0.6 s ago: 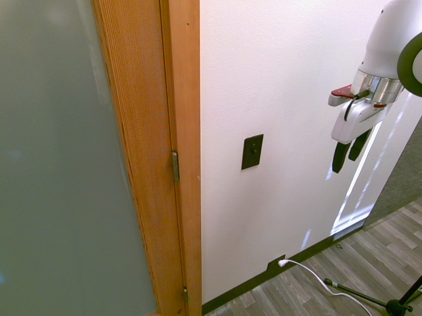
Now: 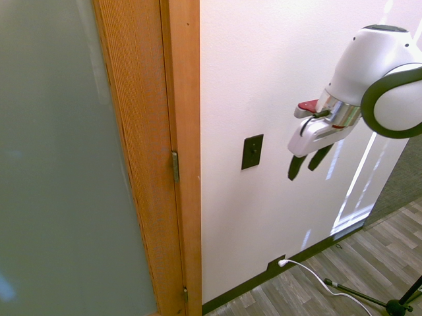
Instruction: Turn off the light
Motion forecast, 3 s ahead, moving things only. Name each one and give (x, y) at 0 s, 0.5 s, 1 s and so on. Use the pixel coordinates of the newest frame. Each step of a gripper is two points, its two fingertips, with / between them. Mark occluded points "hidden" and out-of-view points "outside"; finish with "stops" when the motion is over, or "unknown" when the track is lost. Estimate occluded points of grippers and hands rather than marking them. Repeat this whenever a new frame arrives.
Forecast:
robot gripper: (291, 180)/(311, 170) (255, 157)/(278, 149) (247, 158)/(270, 151) (243, 155)/(266, 149) (248, 154)/(261, 151) (252, 154)/(256, 152) (253, 154)/(256, 153)

